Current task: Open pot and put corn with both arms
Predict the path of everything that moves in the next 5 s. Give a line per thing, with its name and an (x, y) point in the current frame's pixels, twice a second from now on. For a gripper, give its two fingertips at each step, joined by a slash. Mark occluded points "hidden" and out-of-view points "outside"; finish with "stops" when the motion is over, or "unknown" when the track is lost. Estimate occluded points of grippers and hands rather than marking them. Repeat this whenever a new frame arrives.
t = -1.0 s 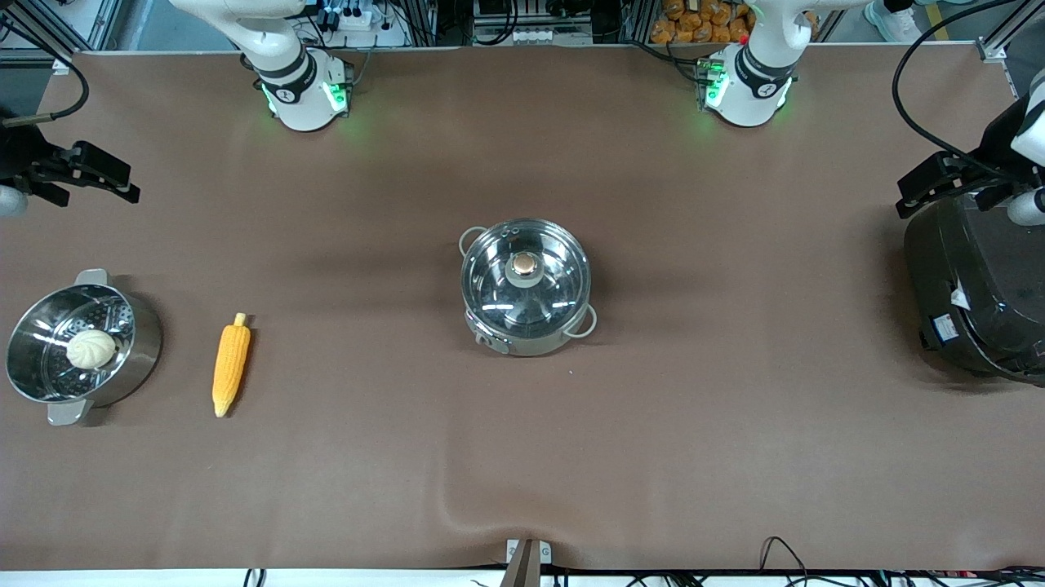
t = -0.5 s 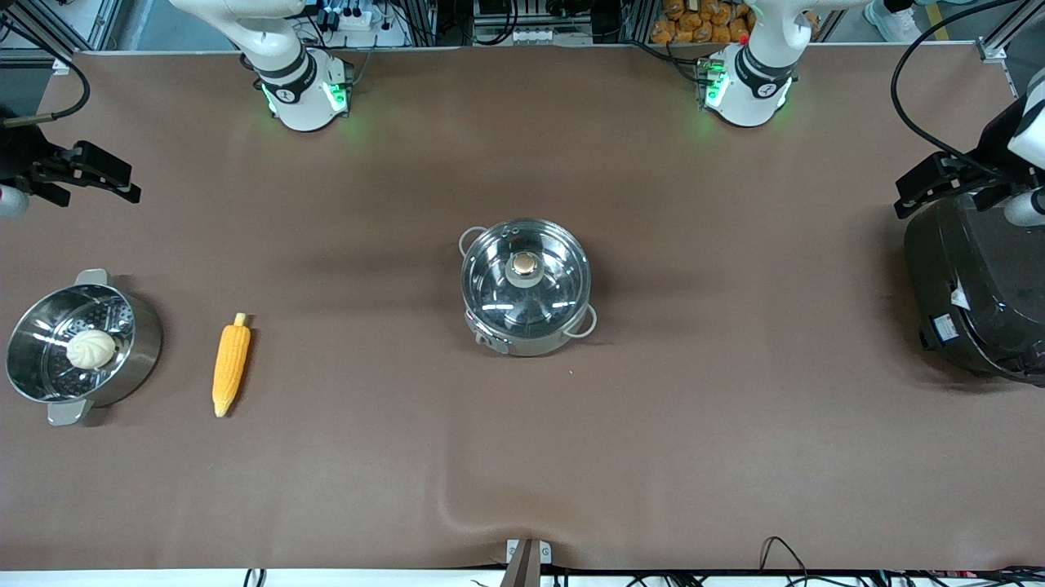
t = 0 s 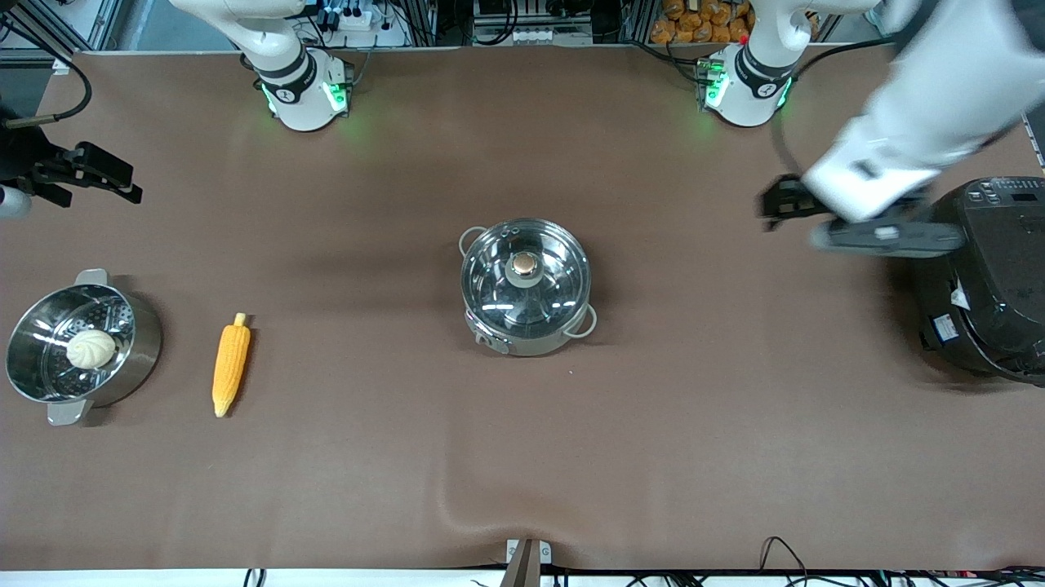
yellow corn cob: (230, 365) (230, 365) (230, 365) (230, 365) (230, 365) (230, 365) (230, 366) (229, 367) (208, 361) (228, 359) (321, 336)
glass pot lid: (526, 276) (526, 276) (526, 276) (526, 276) (526, 276) (526, 276) (530, 275) (539, 274) (654, 268) (786, 279) (814, 284)
robot's left gripper: (771, 227)/(840, 231) (572, 244)/(630, 236) (506, 268)/(556, 251) (501, 274)/(548, 257) (500, 274)/(544, 258) (509, 274)/(537, 264) (511, 274)/(535, 265) (522, 268)/(547, 259) (637, 255)/(669, 250) (781, 272)/(816, 272) (820, 277)/(853, 274)
robot's right gripper: (74, 201)/(138, 198) (78, 204)/(142, 200) (90, 216)/(152, 213) (152, 280)/(204, 278) (179, 344)/(225, 341) (204, 366)/(245, 362) (207, 368)/(246, 363) (219, 370)/(239, 365) (204, 365)/(221, 359) (214, 365)/(232, 356) (313, 350)/(327, 334)

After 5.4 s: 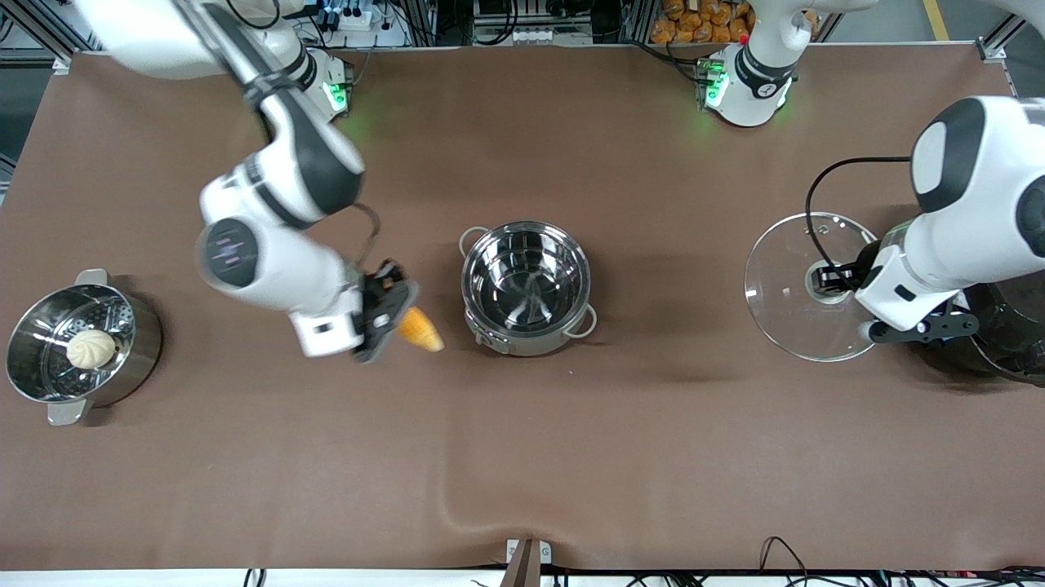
yellow corn cob: (395, 316) (505, 274) (519, 281) (523, 288) stops
glass pot lid: (821, 287) (804, 280) (792, 289) (789, 290) (786, 290) (783, 290) (771, 292) (761, 295) stops
robot's left gripper: (819, 288)/(849, 285) (799, 279)/(826, 276) (787, 287)/(813, 285) (786, 287)/(811, 284) (782, 286)/(807, 284) (780, 285)/(805, 282) (768, 286)/(791, 284) (758, 290)/(781, 288) (758, 303)/(799, 300) (832, 289)/(892, 283) (882, 240)/(951, 233)
robot's right gripper: (392, 321)/(403, 303) (498, 266)/(511, 252) (511, 290)/(522, 277) (512, 302)/(535, 274) (443, 323)/(483, 291) (325, 343)/(375, 314) (234, 338)/(287, 310) (101, 279)/(165, 263) (70, 208)/(130, 206) (62, 198)/(129, 198) (29, 205)/(99, 199)

